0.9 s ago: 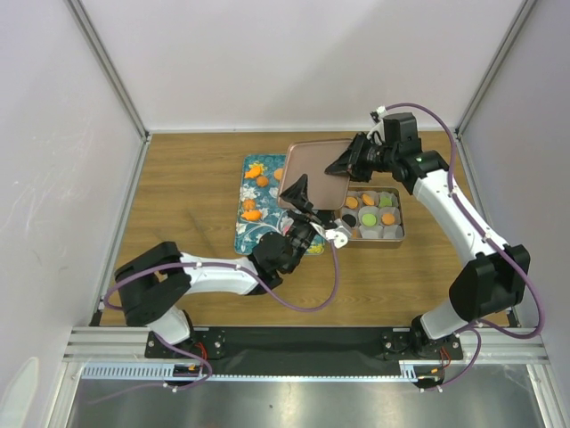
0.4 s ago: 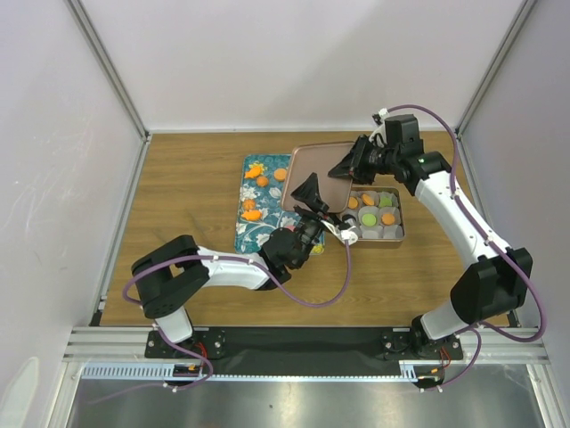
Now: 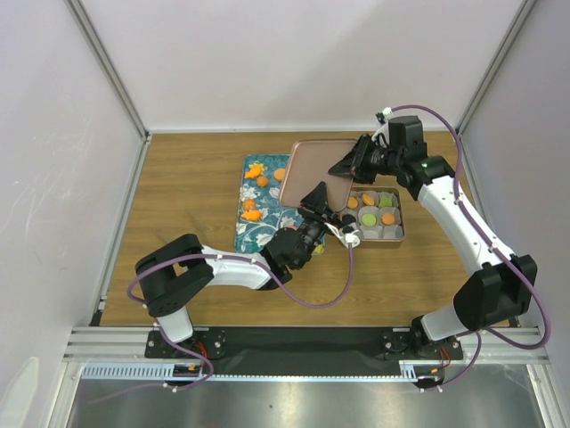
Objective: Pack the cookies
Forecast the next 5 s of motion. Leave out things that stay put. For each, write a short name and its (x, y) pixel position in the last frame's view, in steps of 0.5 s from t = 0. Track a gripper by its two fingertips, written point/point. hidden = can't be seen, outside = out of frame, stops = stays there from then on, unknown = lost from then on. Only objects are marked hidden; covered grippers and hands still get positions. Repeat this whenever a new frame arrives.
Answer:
rose-gold tin lid: (318, 175) (323, 168) (341, 160) (363, 167) (375, 186) (380, 196) (380, 201) (379, 204) (377, 206) (375, 209) (374, 211)
robot's left gripper: (324, 181)/(326, 184) (328, 176)/(330, 178) (342, 174)/(344, 176) (363, 158)/(364, 158) (372, 181)/(372, 180) (374, 186)/(375, 185) (374, 190)/(374, 188) (373, 193)/(374, 192) (371, 194)/(373, 191) (361, 198)/(364, 195) (352, 200)/(355, 196)
robot's right gripper: (330, 172)/(332, 173) (330, 165)/(347, 173) (378, 120)/(404, 133) (402, 146)/(423, 164) (404, 166)/(424, 184) (396, 181)/(415, 199) (395, 189)/(413, 206) (392, 193)/(409, 210) (390, 195)/(407, 211) stops

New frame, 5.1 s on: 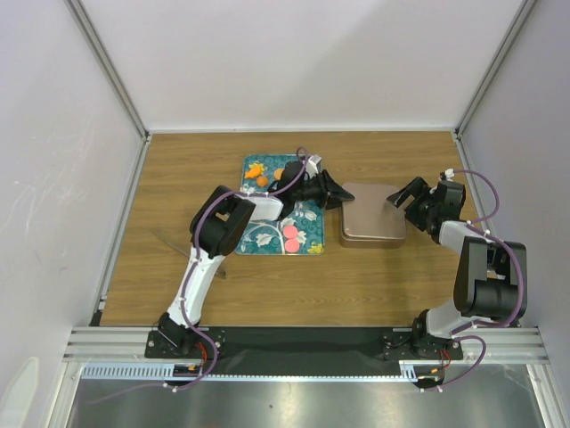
robot's left gripper: (351, 200)/(353, 196) (343, 200)/(346, 197) (338, 202)/(342, 198) (334, 205)/(340, 201) (337, 213)/(344, 209) (336, 215)/(344, 212) (337, 215)/(343, 213) (337, 215)/(342, 213) (338, 216)/(344, 214) (337, 203)/(346, 201) (324, 178)/(335, 178)
robot's right gripper: (389, 198)/(406, 214) (389, 198)/(405, 214) (386, 202)/(404, 217) (384, 201)/(403, 216) (381, 201)/(402, 214) (376, 202)/(398, 213) (372, 202)/(397, 211) (373, 201)/(397, 211) (379, 205)/(399, 217) (386, 180)/(405, 194) (390, 174)/(412, 188)

